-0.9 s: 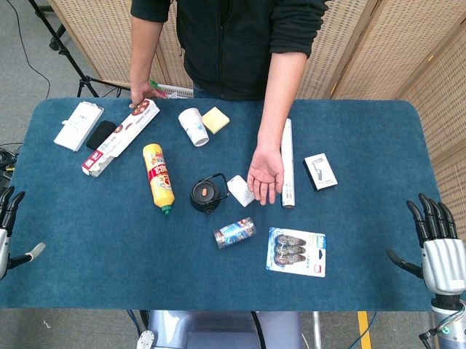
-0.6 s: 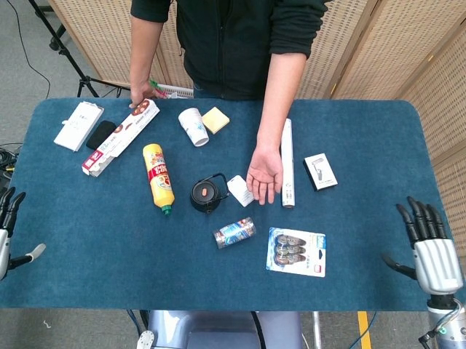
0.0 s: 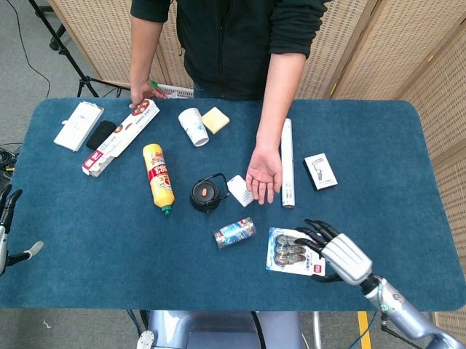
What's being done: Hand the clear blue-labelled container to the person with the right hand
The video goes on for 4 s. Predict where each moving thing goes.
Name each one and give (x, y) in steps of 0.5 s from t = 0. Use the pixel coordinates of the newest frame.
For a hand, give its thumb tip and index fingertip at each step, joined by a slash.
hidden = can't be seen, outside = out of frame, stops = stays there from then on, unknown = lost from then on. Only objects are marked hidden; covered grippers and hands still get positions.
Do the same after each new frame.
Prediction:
clear blue-labelled container: (234, 233) (234, 233) (234, 233) (236, 228) (239, 228) (238, 231) (253, 214) (275, 177) (267, 182)
left robot hand: (42, 242)/(21, 190) (42, 241)/(21, 189) (40, 240)/(17, 187) (39, 239)/(16, 186) (38, 239)/(14, 186) (38, 239)/(14, 186) (41, 241)/(19, 188) (39, 240)/(16, 187) (36, 238)/(12, 185)
right robot hand: (312, 276)/(295, 241) (272, 264)/(255, 234) (246, 255)/(232, 232) (245, 244)/(231, 221) (246, 237)/(233, 214) (249, 237)/(237, 217) (263, 222)/(256, 200) (280, 190)/(279, 159) (273, 198)/(270, 150)

